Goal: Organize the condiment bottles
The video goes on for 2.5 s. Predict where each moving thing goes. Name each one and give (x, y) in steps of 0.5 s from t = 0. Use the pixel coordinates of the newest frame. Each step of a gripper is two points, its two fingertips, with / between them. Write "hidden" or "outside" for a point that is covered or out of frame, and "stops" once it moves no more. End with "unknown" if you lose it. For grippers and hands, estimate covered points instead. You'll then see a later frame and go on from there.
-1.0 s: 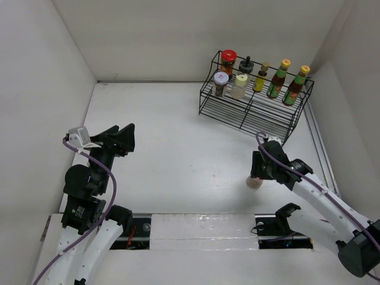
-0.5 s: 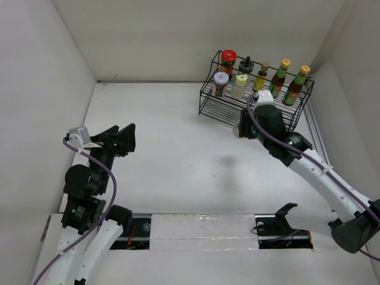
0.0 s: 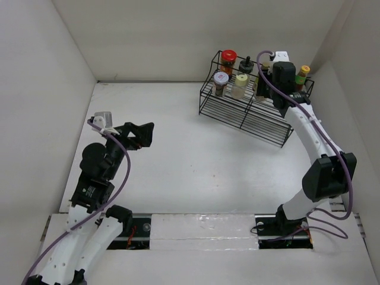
pink-capped spice jar: (262, 89) (264, 96) stops
robot's left gripper: (131, 124)/(152, 123) (132, 124)/(153, 123) (132, 124)/(153, 123) (130, 124)/(152, 123) (125, 124)/(147, 123) (123, 124)/(144, 123)
robot's right gripper: (260, 87)/(272, 87) (261, 93)/(272, 92) (258, 88)/(277, 87) (243, 93)/(265, 84) (204, 166)/(216, 150) (193, 176)/(204, 161)

